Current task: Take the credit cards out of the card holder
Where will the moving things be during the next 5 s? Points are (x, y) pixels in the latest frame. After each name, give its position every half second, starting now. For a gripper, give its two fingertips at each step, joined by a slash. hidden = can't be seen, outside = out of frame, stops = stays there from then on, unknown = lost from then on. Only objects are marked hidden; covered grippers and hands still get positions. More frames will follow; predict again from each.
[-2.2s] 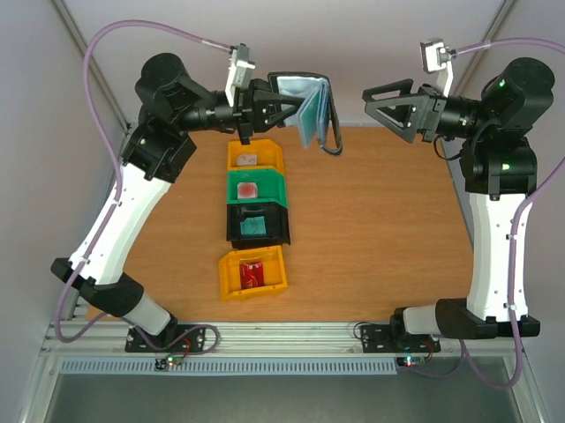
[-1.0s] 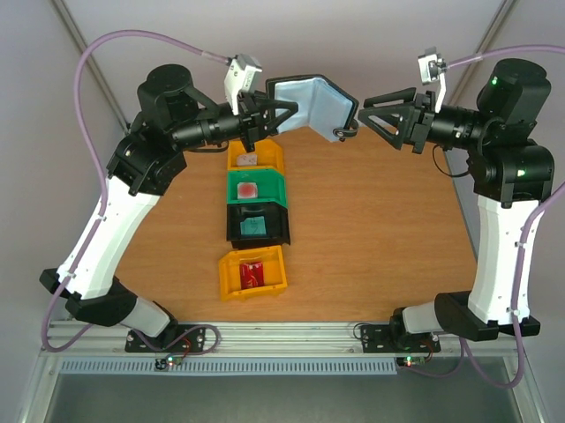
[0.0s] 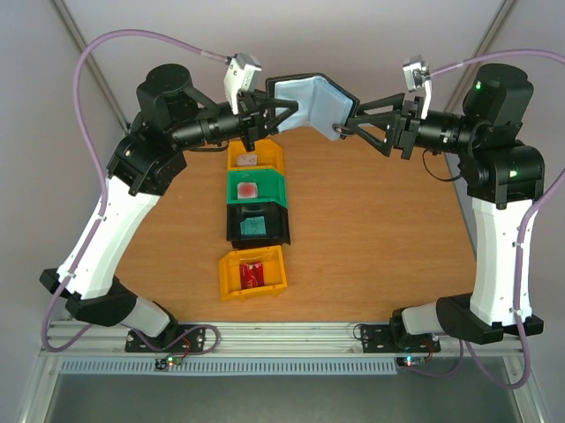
black card holder: (313, 105) (311, 104) (310, 104) (312, 105) (310, 107) (307, 106) (310, 103) (310, 105) (309, 108) (320, 111) (338, 129)
robot's left gripper: (296, 105)/(296, 105) (295, 105)/(296, 105) (293, 106)/(294, 106) (294, 107)/(294, 107) (297, 112)/(298, 113) (298, 111)/(299, 113) (292, 103)/(316, 141) (293, 116)/(294, 118) (293, 121)/(293, 121) (291, 117)/(298, 124) (267, 107)/(283, 115)
robot's right gripper: (348, 129)/(355, 107) (335, 121)/(344, 98) (329, 136)/(341, 107) (336, 128)/(342, 112) (330, 116)/(331, 113) (318, 115)/(320, 112) (313, 111)/(315, 108) (311, 113)/(313, 110) (324, 129)/(331, 115) (326, 120)/(328, 118) (357, 140)/(360, 139)

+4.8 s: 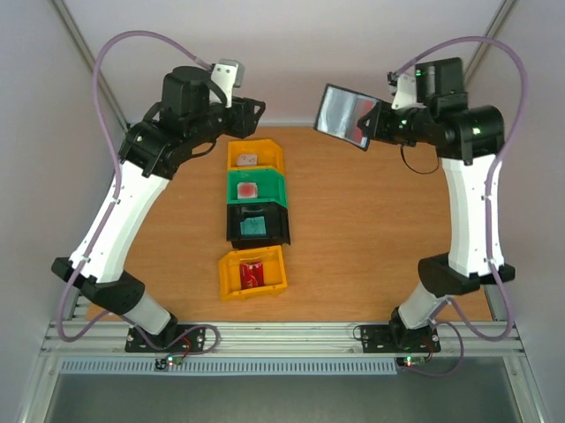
black card holder: (347, 116) (320, 158) (299, 180) (295, 172) (296, 165) (299, 164) (301, 165) (303, 167) (304, 169) (305, 161) (310, 148)
robot's left gripper: (244, 101)/(264, 106) (308, 141)/(316, 147) (294, 181)/(299, 184) (294, 184)/(298, 189) (294, 172)/(297, 179) (299, 168)/(300, 173) (302, 172)/(303, 176) (304, 171)/(304, 171) (300, 177)/(300, 177) (303, 172)/(305, 181) (311, 159)/(312, 167)
robot's right gripper: (359, 125)/(362, 125) (328, 165)/(330, 164) (315, 186)/(316, 185) (309, 180)/(310, 178) (311, 177)/(312, 175) (315, 175)/(315, 172) (317, 177)/(317, 174) (319, 177)/(319, 174) (323, 180)/(323, 177) (320, 172)/(320, 169) (325, 163)/(325, 160)

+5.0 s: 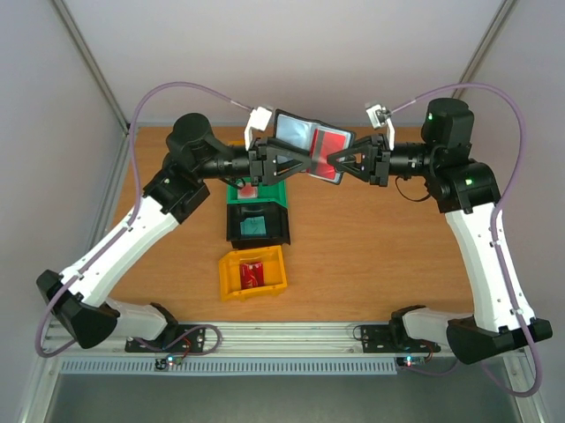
black card holder: (311, 146) (312, 145) (310, 161) (311, 190) (312, 252) (314, 252) (311, 252) (310, 252) (311, 250) (311, 248) (317, 244)
robot's left gripper: (312, 158)/(312, 165) (310, 152)/(312, 156) (304, 165)/(304, 165) (300, 165)/(300, 165) (305, 167)/(305, 167) (286, 185)/(299, 192) (296, 237)/(315, 241) (294, 248)/(313, 251) (296, 256)/(313, 259) (297, 255)/(312, 258) (308, 242)/(330, 250)
robot's right gripper: (325, 162)/(326, 159) (322, 155)/(323, 152) (319, 165)/(319, 161) (322, 171)/(322, 162) (331, 168)/(332, 167) (337, 250)/(354, 249) (320, 256)/(336, 260) (317, 254)/(327, 258) (320, 251)/(328, 253) (322, 248)/(324, 249) (332, 239)/(332, 239)

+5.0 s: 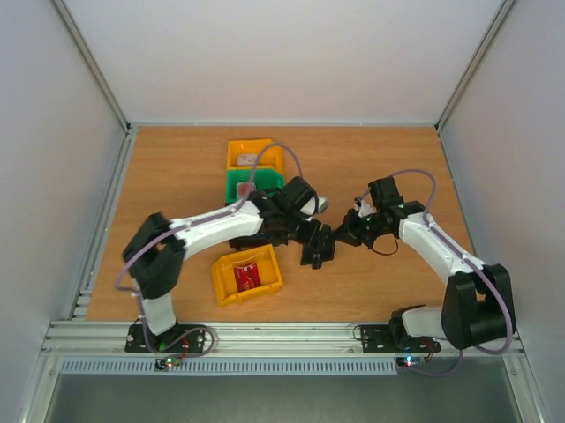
black card holder: (318, 244) (327, 214) (331, 181) (321, 165) (314, 157) (305, 131) (300, 117) (299, 111) (298, 107) (311, 111) (312, 126)
robot's left gripper: (311, 237)/(333, 246) (311, 197)/(319, 237) (326, 155)/(332, 178) (312, 157)/(313, 159) (312, 175)/(313, 176) (301, 140)/(302, 140) (299, 131)/(299, 131) (299, 128)/(299, 129) (296, 122)/(296, 123) (300, 129)/(302, 133) (300, 126)/(302, 130)
robot's right gripper: (333, 237)/(333, 237) (348, 200)/(349, 200) (354, 173)/(354, 173) (350, 131)/(362, 138) (350, 151)/(360, 150) (312, 129)/(315, 131) (302, 121)/(306, 121) (303, 118)/(305, 116) (298, 108)/(298, 108) (313, 114)/(313, 114) (316, 124)/(316, 124)

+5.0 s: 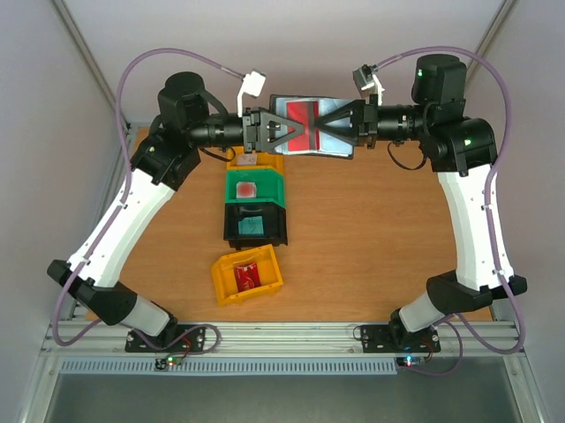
black card holder: (312, 126) (315, 128) (314, 128) (310, 125) (314, 121) (318, 123) (323, 126) (327, 129) (329, 137) stops
robot's left gripper: (300, 126)/(302, 130) (307, 131)/(308, 131) (308, 131)/(309, 132) (309, 129)/(309, 130) (309, 126)/(309, 127) (310, 125)/(310, 126) (315, 136)/(315, 139) (314, 145)/(313, 147) stops
robot's right gripper: (316, 125)/(316, 125) (328, 129)/(328, 129) (334, 121)/(336, 119) (323, 129)/(324, 128) (320, 125)/(320, 124) (322, 124)/(322, 124) (331, 126)/(331, 126) (336, 128)/(336, 128) (336, 140)/(336, 140) (341, 141)/(341, 141) (344, 139)/(344, 139)

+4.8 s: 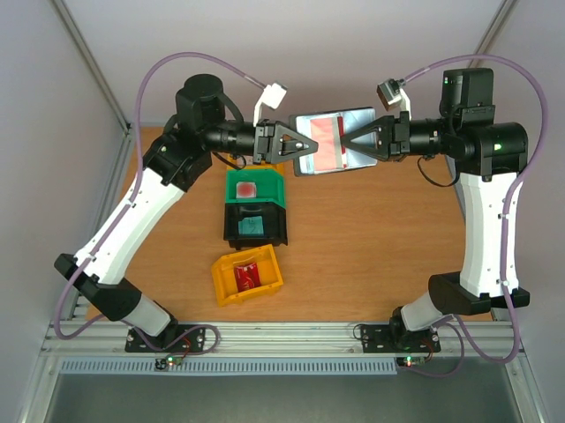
robot's right gripper: (344, 141)/(344, 141) (342, 133)/(342, 132) (334, 132)/(334, 131) (336, 130)/(336, 130) (340, 129)/(340, 129) (346, 133)/(346, 133) (347, 133)/(347, 133) (349, 135)/(349, 135) (352, 136)/(352, 136) (354, 134)/(354, 134) (356, 134)/(356, 134)

